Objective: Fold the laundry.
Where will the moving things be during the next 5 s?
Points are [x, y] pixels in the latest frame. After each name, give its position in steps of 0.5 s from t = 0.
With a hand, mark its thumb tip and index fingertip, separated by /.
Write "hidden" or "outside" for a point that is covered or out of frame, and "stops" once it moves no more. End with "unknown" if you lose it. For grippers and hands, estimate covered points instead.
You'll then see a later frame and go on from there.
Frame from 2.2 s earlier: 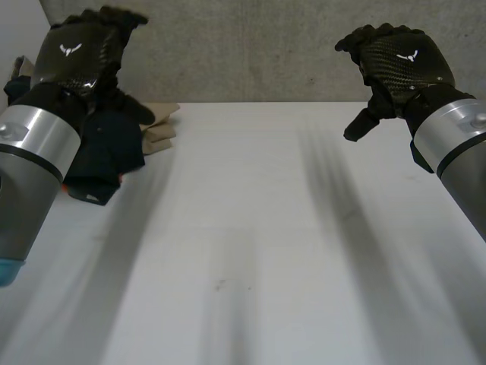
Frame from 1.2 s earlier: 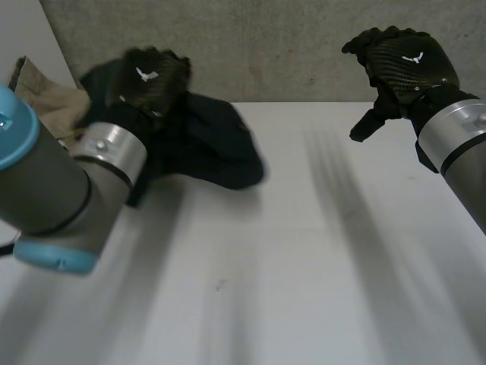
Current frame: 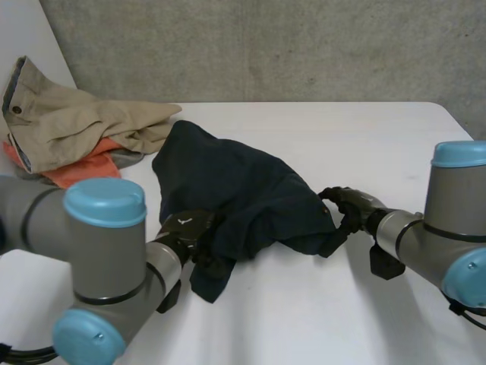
dark navy shorts: [237, 202] [228, 166] [223, 143] [236, 176] [246, 200] [243, 194] [244, 179] [240, 163] [242, 84] [243, 148] [244, 203]
left robot hand: [219, 272]/[226, 217] outside outside outside [186, 263]/[206, 204] [169, 260]/[187, 212] [181, 216]/[191, 184] [159, 118]/[170, 87] outside [181, 214]/[192, 173] [195, 212]/[210, 174]
right robot hand: [324, 253]/[320, 195] outside outside outside [342, 242]/[319, 190] [328, 256]/[306, 206] [328, 206]/[314, 175] [355, 126]/[338, 92] [368, 34]/[357, 15] [338, 164]/[321, 135] [343, 233]/[321, 200]

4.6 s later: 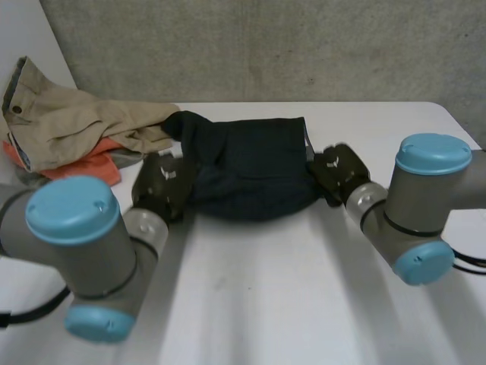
dark navy shorts: [243, 169] [245, 211] [246, 253] [247, 270] [247, 270] [246, 269] [244, 268] [243, 267] [241, 266] [244, 247] [247, 214]
left robot hand: [181, 214]/[192, 173] [199, 212]/[214, 174] [217, 209]/[236, 175] [203, 218]/[220, 190] [200, 217]/[221, 186] [199, 219]/[221, 189] [183, 233]/[201, 206] [159, 262]/[179, 210] [143, 298]/[166, 230] [160, 273]/[181, 228] [171, 172]/[182, 139]
right robot hand: [330, 202]/[311, 169] [346, 241]/[324, 208] [362, 281]/[337, 247] [369, 299]/[342, 262] [370, 300]/[343, 262] [369, 300]/[343, 262] [369, 300]/[342, 262] [369, 299]/[341, 261] [368, 298]/[341, 260] [358, 249]/[333, 215] [334, 168]/[316, 137]

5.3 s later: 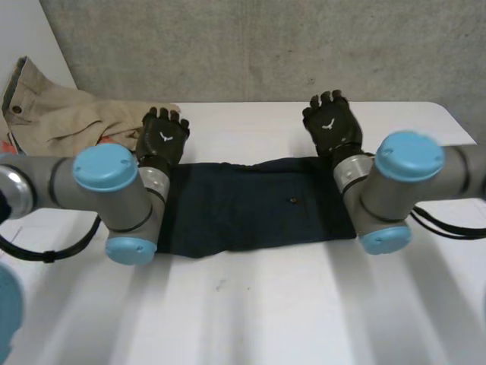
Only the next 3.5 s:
dark navy shorts: [247, 207] [247, 207] [288, 216] [286, 226] [267, 227] [267, 227] [267, 227] [263, 225]
left robot hand: [175, 158]/[185, 122] [172, 192]/[188, 134] [171, 202]/[190, 137] [169, 189]/[186, 114] [183, 186]/[207, 107] [207, 195]/[247, 116] [232, 204]/[286, 125] [233, 217]/[292, 137]
right robot hand: [323, 152]/[307, 113] [335, 245]/[317, 195] [387, 207]/[370, 177] [299, 222]/[281, 190] [247, 244]/[231, 203] [295, 251]/[284, 197] [342, 259]/[336, 190] [316, 252]/[304, 207]

